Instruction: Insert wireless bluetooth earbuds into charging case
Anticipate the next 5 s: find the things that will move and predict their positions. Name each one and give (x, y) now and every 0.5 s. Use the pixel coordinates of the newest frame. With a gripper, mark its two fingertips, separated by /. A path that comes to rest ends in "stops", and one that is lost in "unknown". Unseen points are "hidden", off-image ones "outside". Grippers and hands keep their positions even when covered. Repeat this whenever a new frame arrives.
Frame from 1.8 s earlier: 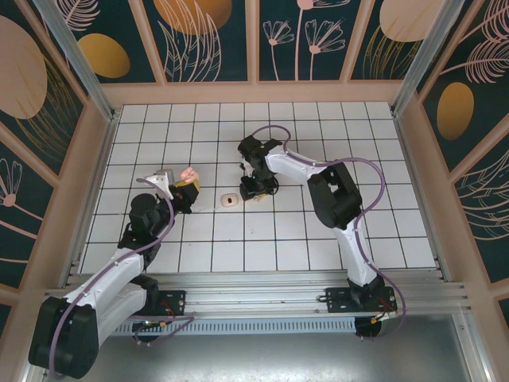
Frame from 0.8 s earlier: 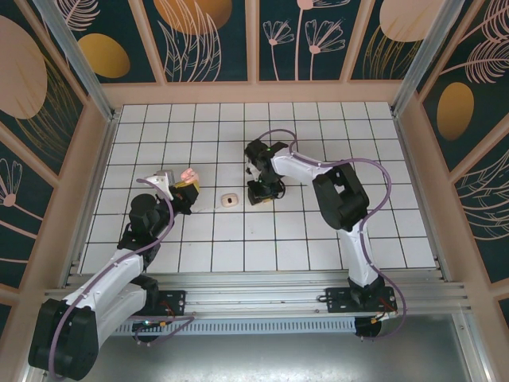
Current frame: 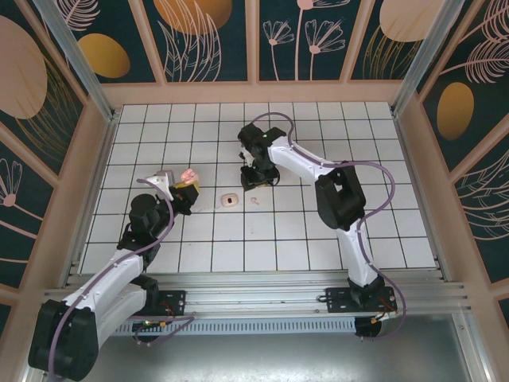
round pink charging case: (189, 177) (189, 177) (189, 177) (190, 177) (205, 175) (232, 168) (242, 164) (240, 161) (240, 159) stops
robot's left gripper: (191, 181)/(194, 181) (191, 182)/(194, 182) (191, 182)/(194, 182) (191, 182)/(194, 182) (200, 181)/(203, 183) (236, 171)/(239, 173) (243, 169)/(245, 172) (244, 165)/(246, 168) (243, 163)/(245, 166) stops
robot's right gripper: (248, 189)/(257, 186) (250, 197)/(258, 194) (251, 201)/(258, 199) (253, 201)/(257, 199) (258, 195)/(261, 194) (263, 160)/(266, 159) (247, 153)/(250, 151) (241, 156)/(244, 154) (241, 158)/(244, 157) stops

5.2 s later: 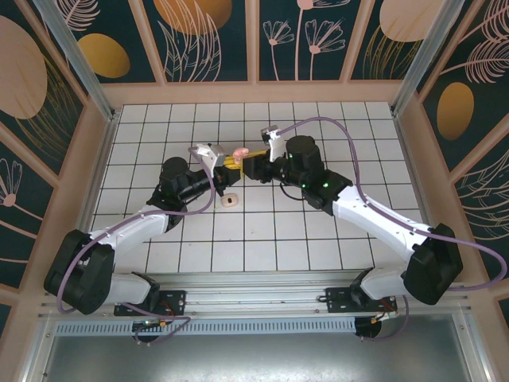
robot's right gripper: (241, 161)/(248, 157) (242, 159)/(251, 154) (249, 156)/(254, 153) (245, 157)/(249, 155) (244, 159)/(247, 157) (243, 160)/(246, 158) (239, 163)/(243, 162) (237, 165)/(240, 164) (236, 164)/(240, 162) (249, 153)/(252, 151) (244, 157)/(247, 156)

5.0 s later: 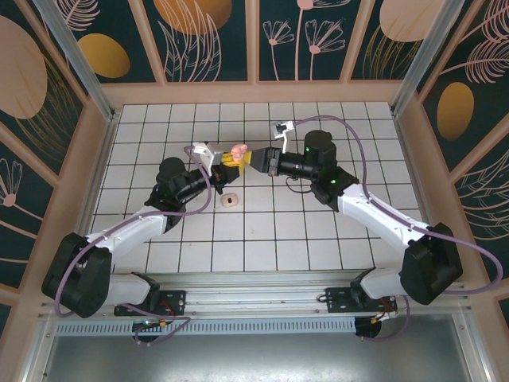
round pink charging case: (239, 152) (239, 152) (239, 152) (239, 152) (239, 152) (239, 152) (241, 153) (246, 156) (248, 158) stops
robot's left gripper: (241, 157)/(243, 160) (241, 157)/(243, 160) (241, 157)/(243, 160) (241, 157)/(243, 160) (241, 157)/(243, 160) (241, 157)/(243, 160) (241, 157)/(243, 160) (246, 161)/(248, 165) stops
robot's right gripper: (244, 157)/(247, 156) (243, 156)/(245, 155) (248, 152)/(252, 151) (247, 153)/(251, 152) (243, 156)/(247, 155) (240, 155)/(243, 154) (237, 156)/(240, 155) (258, 140)/(265, 137) (253, 145)/(259, 141) (246, 152)/(250, 149) (253, 152)/(256, 148)

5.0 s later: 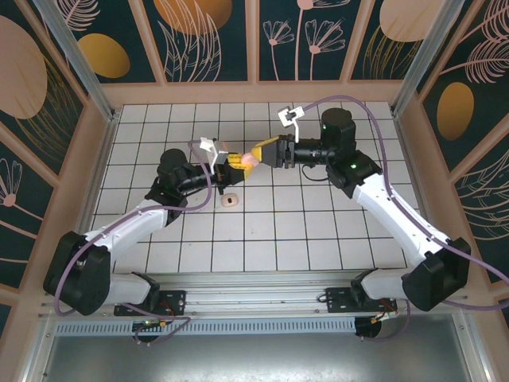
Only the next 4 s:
round pink charging case: (250, 160) (258, 159) (276, 177) (271, 189) (269, 189) stops
robot's left gripper: (250, 160)/(251, 164) (257, 162)/(260, 163) (275, 180)/(278, 180) (269, 192)/(274, 192) (261, 190)/(271, 191) (204, 158)/(228, 157) (142, 168)/(172, 162) (134, 186)/(163, 179) (129, 179)/(156, 170)
robot's right gripper: (253, 152)/(256, 148) (309, 152)/(316, 157) (312, 162)/(320, 166) (311, 166)/(319, 171) (311, 166)/(319, 171) (320, 162)/(338, 168) (347, 178)/(373, 186) (348, 179)/(374, 185) (345, 175)/(372, 179)

